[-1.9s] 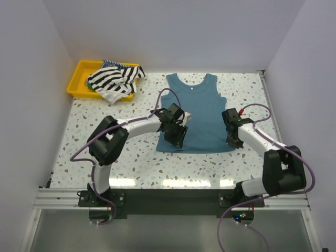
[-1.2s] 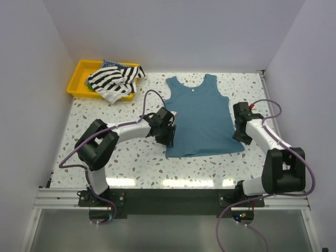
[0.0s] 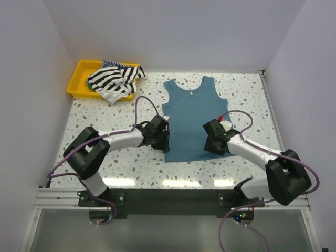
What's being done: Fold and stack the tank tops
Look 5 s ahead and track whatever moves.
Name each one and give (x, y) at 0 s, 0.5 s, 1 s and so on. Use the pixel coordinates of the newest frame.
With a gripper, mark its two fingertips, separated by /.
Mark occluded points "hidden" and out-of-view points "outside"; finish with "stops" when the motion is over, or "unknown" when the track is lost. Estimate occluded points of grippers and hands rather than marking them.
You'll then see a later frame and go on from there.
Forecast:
blue tank top: (197, 124) (197, 124) (196, 125) (196, 125) (196, 125) (196, 125) (197, 125) (201, 127) (201, 128) (189, 130) (184, 131)
robot's left gripper: (165, 149)/(169, 150) (165, 150)/(169, 150) (163, 155)/(167, 156) (154, 115)/(161, 113) (150, 104)/(156, 102) (151, 105)/(157, 103) (152, 107)/(157, 105) (158, 119)/(165, 117) (160, 119)/(165, 117) (157, 115)/(157, 115) (148, 107)/(149, 107)
robot's right gripper: (208, 149)/(216, 152) (212, 153)/(220, 156) (219, 155)/(223, 157) (179, 145)/(183, 145) (158, 157)/(163, 156) (160, 158)/(165, 156) (164, 160)/(166, 159) (172, 167)/(172, 167) (170, 167)/(170, 167) (161, 168)/(161, 168) (150, 162)/(150, 162)

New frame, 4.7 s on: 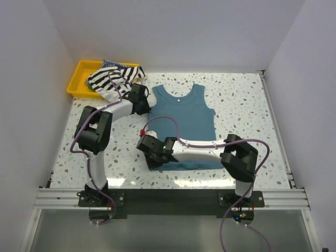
robot's left gripper: (149, 111)/(149, 111) (153, 102)/(153, 102) (172, 105)/(172, 105) (175, 108)/(175, 108) (174, 108)/(182, 108) (148, 86)/(155, 83) (149, 89)/(155, 87) (151, 94)/(157, 92) (156, 91)/(156, 91) (164, 81)/(164, 80) (166, 82)/(174, 79)
robot's right gripper: (150, 167)/(150, 167) (158, 160)/(158, 160) (171, 163)/(171, 163) (178, 165)/(178, 165) (179, 165)/(183, 165) (166, 148)/(169, 147) (163, 158)/(165, 157) (163, 160)/(164, 160) (162, 161)/(163, 160) (158, 161)/(158, 161) (150, 160)/(152, 159)

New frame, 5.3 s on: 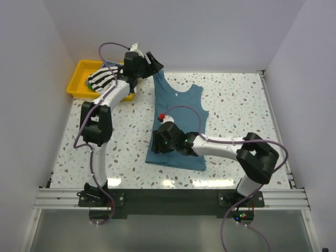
blue tank top: (179, 127) (170, 122) (170, 126) (171, 140) (172, 149) stops
robot's left gripper: (154, 71)/(163, 66) (148, 84)/(155, 80) (145, 77)/(151, 74) (152, 102)/(159, 99) (150, 139)/(152, 139) (156, 162)/(157, 162) (157, 162)/(158, 162) (154, 160)/(156, 160) (146, 148)/(149, 148) (145, 155)/(148, 155) (145, 157)/(148, 156)
robot's right gripper: (152, 149)/(160, 148) (164, 123)/(172, 123) (173, 144)/(181, 144) (170, 169)/(181, 169) (164, 116)/(171, 117) (165, 105)/(165, 105) (167, 94)/(176, 95) (168, 106)/(176, 107) (160, 126)/(167, 126) (163, 125)/(165, 125) (163, 125)/(166, 125)

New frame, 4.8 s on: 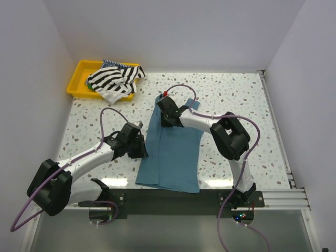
blue tank top: (173, 148) (173, 148) (173, 148) (173, 148) (173, 148) (173, 148) (173, 148) (174, 144) (176, 137) (177, 132) (178, 129)
robot's left gripper: (145, 156)/(148, 156) (146, 156)/(148, 156) (146, 156)/(149, 155) (146, 157)/(148, 157) (145, 157)/(148, 157) (145, 158)/(148, 158) (145, 159)/(147, 158) (143, 160)/(146, 159) (148, 146)/(150, 146) (145, 121)/(153, 120) (181, 155)/(187, 158)
robot's right gripper: (164, 124)/(164, 124) (162, 125)/(165, 124) (161, 124)/(163, 124) (162, 125)/(162, 125) (164, 122)/(164, 122) (167, 125)/(168, 125) (163, 122)/(167, 122) (160, 120)/(168, 119) (164, 105)/(178, 105) (175, 89)/(191, 91) (207, 115)/(214, 118)

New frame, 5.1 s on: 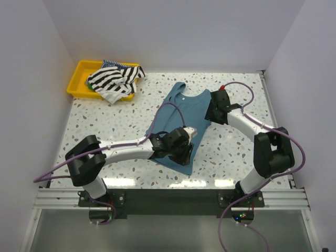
blue tank top: (178, 129) (179, 129) (181, 129) (184, 131) (180, 131) (180, 132) (179, 132) (179, 132) (182, 134) (184, 136) (184, 137)
robot's left gripper: (183, 159)/(189, 163) (189, 170)/(193, 174) (193, 177)/(193, 177) (193, 169)/(193, 169) (172, 161)/(172, 161) (167, 166)/(167, 166) (169, 156)/(173, 157) (170, 160)/(172, 160) (180, 167)/(181, 168) (178, 170)/(184, 172) (170, 95)/(176, 94)
robot's right gripper: (208, 118)/(215, 120) (209, 122)/(212, 123) (214, 124)/(214, 124) (214, 116)/(214, 116) (192, 110)/(192, 110) (184, 112)/(190, 112) (182, 106)/(193, 107) (181, 116)/(186, 116) (186, 116)/(187, 116) (184, 118)/(197, 117) (203, 101)/(213, 103)

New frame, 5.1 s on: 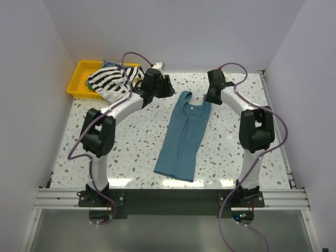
blue tank top: (184, 138) (184, 135) (188, 129) (189, 128) (189, 127) (189, 127) (189, 127) (189, 127) (189, 127) (188, 130) (187, 135)
robot's left gripper: (169, 92)/(175, 91) (176, 101)/(180, 101) (177, 92)/(182, 92) (172, 85)/(176, 85) (169, 83)/(177, 82) (163, 97)/(170, 95) (170, 154)/(178, 154) (168, 161)/(176, 161) (170, 161)/(176, 161) (170, 163)/(170, 163) (162, 172)/(162, 172)
robot's right gripper: (210, 101)/(215, 102) (206, 100)/(209, 100) (196, 88)/(206, 91) (195, 86)/(207, 89) (198, 83)/(210, 86) (205, 122)/(216, 125) (206, 153)/(216, 156) (204, 160)/(213, 163) (204, 162)/(208, 163) (206, 165)/(207, 165) (200, 179)/(200, 179)

